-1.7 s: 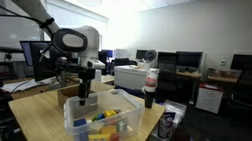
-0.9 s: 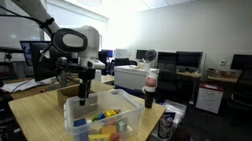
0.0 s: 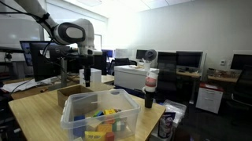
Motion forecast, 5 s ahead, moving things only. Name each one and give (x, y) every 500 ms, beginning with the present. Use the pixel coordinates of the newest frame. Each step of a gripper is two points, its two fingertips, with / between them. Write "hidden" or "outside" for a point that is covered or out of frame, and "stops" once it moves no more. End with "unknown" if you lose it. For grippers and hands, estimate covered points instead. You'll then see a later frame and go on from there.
brown cardboard box: (78, 99) (78, 99) (78, 99) (78, 99) (78, 99) (77, 100) (76, 100) (74, 100) (72, 101) (71, 101) (70, 101)
gripper: (88, 87)/(89, 83) (82, 88)/(82, 83) (77, 95)/(77, 90) (73, 100)/(74, 95) (71, 101)/(72, 96) (68, 104)/(68, 99) (65, 107)/(65, 101) (62, 106)/(61, 100) (60, 105)/(59, 98) (59, 105)/(58, 98) (57, 106)/(56, 99)

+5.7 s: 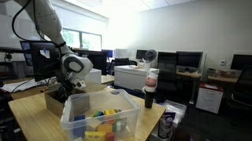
orange block: hidden hidden (52, 96) (53, 92) (58, 87) (66, 82) (77, 80) (89, 84) (88, 110) (87, 115) (87, 116)
gripper: (54, 105)/(53, 101) (53, 104)/(53, 101) (54, 97)/(54, 94) (54, 92)/(54, 90) (59, 86)/(60, 84) (67, 81)/(68, 79) (77, 78)/(79, 77) (89, 81)/(91, 79) (90, 84)/(94, 81) (83, 84)/(88, 79) (71, 88)/(75, 83)

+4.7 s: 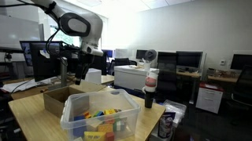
gripper: (78, 85)/(83, 80) (69, 91)/(74, 85) (67, 97)/(71, 91) (64, 100)/(67, 94) (62, 102)/(65, 96) (57, 104)/(61, 97) (54, 105)/(58, 98) (50, 106)/(54, 99) (51, 107)/(53, 100) (53, 109)/(52, 101) (56, 110)/(52, 104)

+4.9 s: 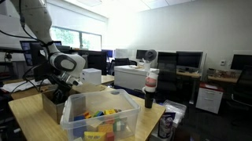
brown cardboard box: (65, 103) (65, 103) (65, 104) (65, 104) (65, 105) (66, 105) (66, 106) (65, 106) (64, 107) (66, 108) (66, 108)
clear plastic bin with toy blocks: (100, 117) (100, 117) (100, 117) (100, 117) (100, 117) (101, 117) (103, 118) (103, 118) (103, 118) (105, 118) (106, 118)
gripper: (55, 110)/(52, 104) (61, 111)/(55, 106) (66, 111)/(58, 107) (67, 112)/(59, 108) (68, 113)/(60, 110) (70, 112)/(62, 109) (68, 114)/(60, 112) (63, 114)/(56, 113) (58, 118)/(53, 117) (58, 119)/(54, 118) (57, 118)/(55, 120)

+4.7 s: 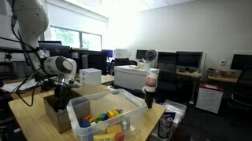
brown cardboard box: (67, 108) (65, 109) (63, 109) (61, 108) (61, 106) stops
gripper: (58, 119)/(55, 119) (55, 118)/(53, 119) (49, 120)/(48, 118) (53, 116)/(53, 111) (64, 107)/(62, 102) (67, 104)/(65, 101) (63, 106)/(64, 104) stops

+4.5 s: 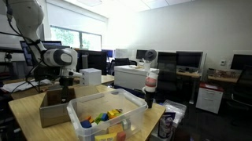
gripper: (63, 106)/(65, 104) (63, 106)/(65, 104) (63, 106)/(65, 104) (64, 104)/(64, 102) (61, 105)/(61, 103) (57, 109)/(59, 105) (51, 112)/(56, 108) (50, 114)/(56, 108) (49, 114)/(56, 108) (47, 116)/(55, 110) (50, 117)/(57, 109)

